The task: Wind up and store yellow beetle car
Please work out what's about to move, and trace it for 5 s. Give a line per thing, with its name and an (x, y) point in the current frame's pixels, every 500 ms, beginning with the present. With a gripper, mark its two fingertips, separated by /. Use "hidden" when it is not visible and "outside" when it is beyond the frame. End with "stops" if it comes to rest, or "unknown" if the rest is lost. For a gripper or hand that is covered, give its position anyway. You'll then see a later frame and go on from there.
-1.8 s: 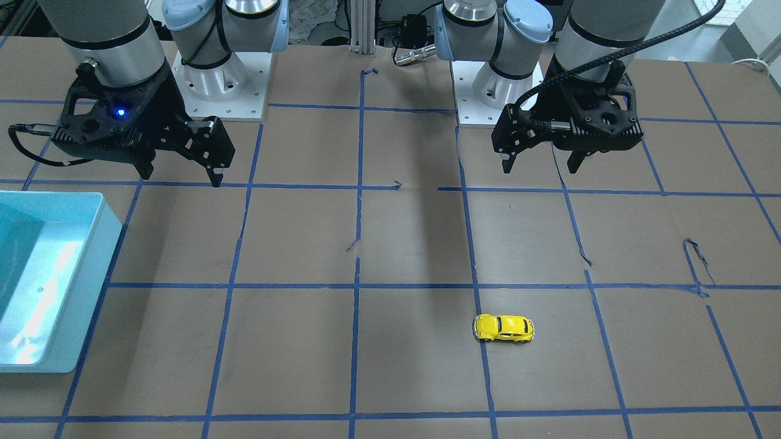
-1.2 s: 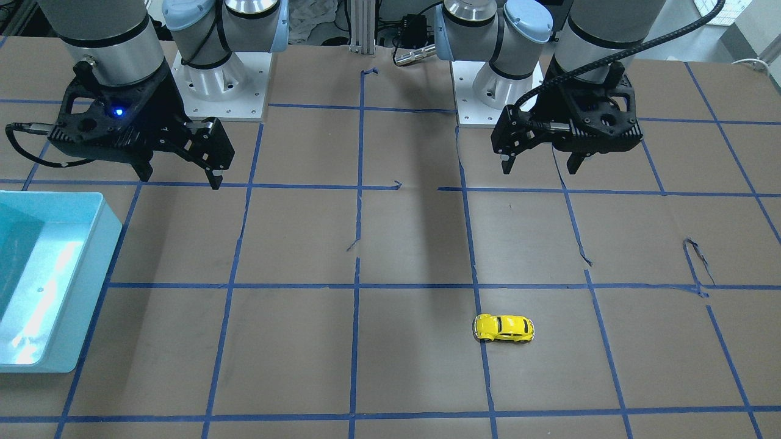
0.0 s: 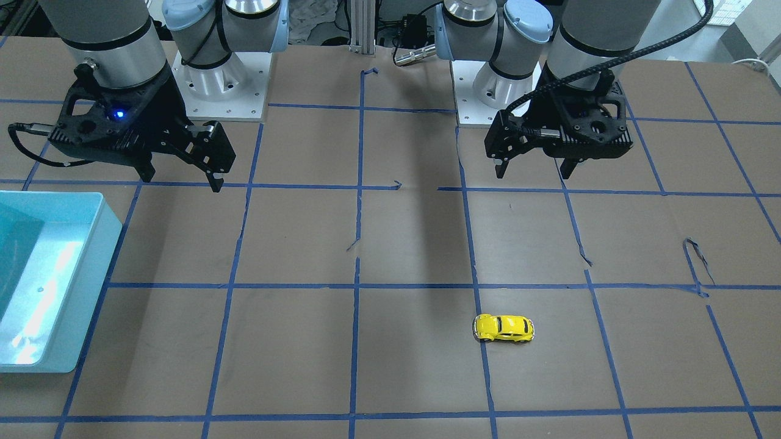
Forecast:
robot's left gripper: (559, 175)/(500, 175) (554, 176)/(495, 175) (554, 176)/(495, 175) (554, 177)/(496, 176) (555, 176)/(496, 175) (555, 176)/(497, 175) (556, 177)/(497, 175) (555, 210)/(499, 191) (536, 280)/(493, 245) (520, 320)/(499, 274) (513, 341)/(504, 295)

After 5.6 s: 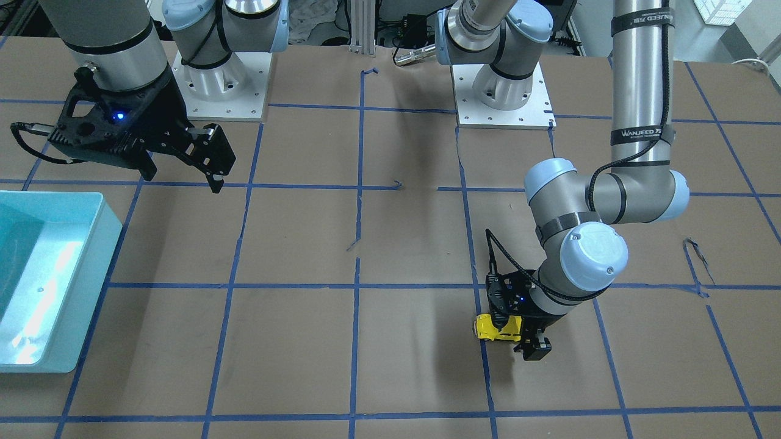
yellow beetle toy car: (504, 328) (504, 328) (504, 328) (504, 328) (510, 328) (519, 328) (527, 328) (543, 327) (563, 324) (582, 322) (474, 324)
robot's left gripper: (518, 347)/(510, 304) (518, 348)/(506, 306) (505, 345)/(497, 303) (504, 344)/(497, 304) (505, 342)/(498, 306) (504, 335)/(500, 314) (522, 337)/(518, 316) (546, 337)/(540, 316) (567, 334)/(562, 313) (583, 332)/(578, 312) (591, 338)/(582, 304)

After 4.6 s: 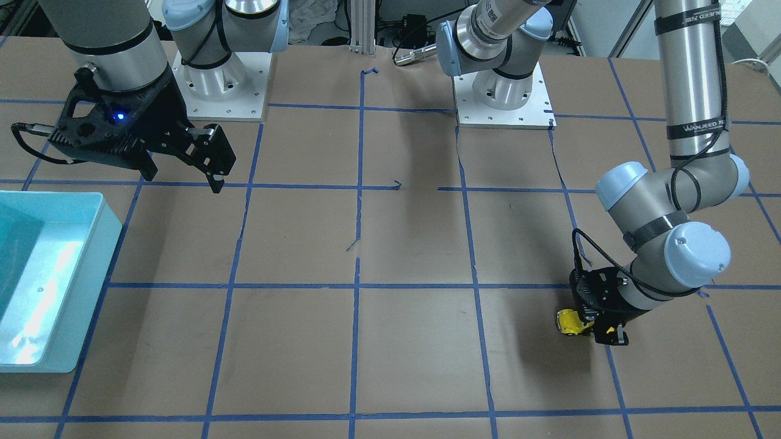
yellow beetle toy car: (586, 322) (451, 324) (317, 327) (182, 329) (131, 333) (123, 334) stops
robot's left gripper: (584, 332)/(579, 311) (592, 339)/(582, 303) (592, 338)/(581, 301) (581, 333)/(570, 295) (575, 315)/(559, 277) (562, 283)/(539, 246) (548, 238)/(513, 206) (545, 196)/(498, 177) (554, 169)/(501, 165) (563, 166)/(507, 168) (564, 169)/(509, 173)
robot's right gripper: (217, 186)/(156, 176) (217, 187)/(156, 176) (217, 188)/(156, 177) (217, 187)/(156, 176) (217, 187)/(155, 177) (212, 189)/(149, 178) (200, 189)/(136, 177) (196, 191)/(132, 178) (197, 192)/(131, 182) (200, 190)/(133, 201) (177, 210)/(126, 246)

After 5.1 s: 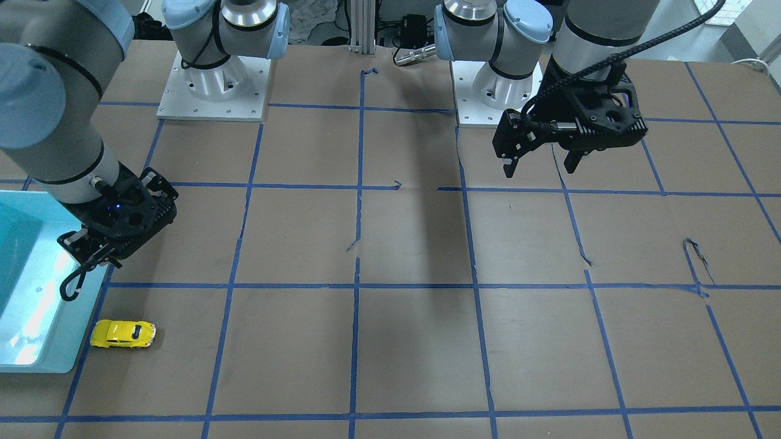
yellow beetle toy car: (123, 334) (123, 334) (123, 334) (123, 334) (123, 334) (123, 328) (104, 311) (62, 286) (25, 273) (31, 276) (39, 280)
robot's left gripper: (564, 170)/(509, 174) (565, 171)/(510, 175) (566, 173)/(510, 178) (574, 179)/(515, 183) (578, 170)/(518, 174) (573, 159)/(512, 161) (558, 164)/(498, 164) (544, 171)/(485, 171) (529, 177)/(471, 175) stops
robot's right gripper: (166, 221)/(120, 261) (135, 261)/(107, 310) (124, 299)/(110, 348) (127, 309)/(119, 355) (130, 312)/(124, 350) (127, 320)/(123, 341) (120, 300)/(115, 323) (44, 268)/(36, 291) (21, 260)/(14, 281) (47, 269)/(42, 288) (51, 266)/(45, 291)

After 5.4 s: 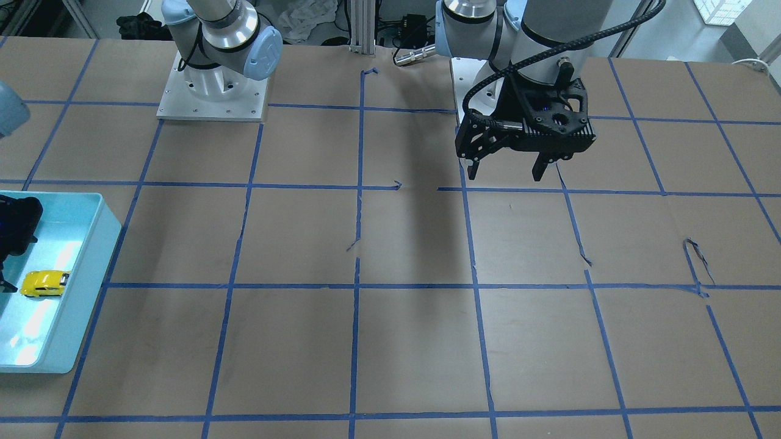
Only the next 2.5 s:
robot's right gripper: (32, 245)/(13, 290) (20, 196)/outside (75, 163)/(17, 202) (177, 156)/(111, 183) (204, 158)/(134, 166) (219, 153)/(151, 150)

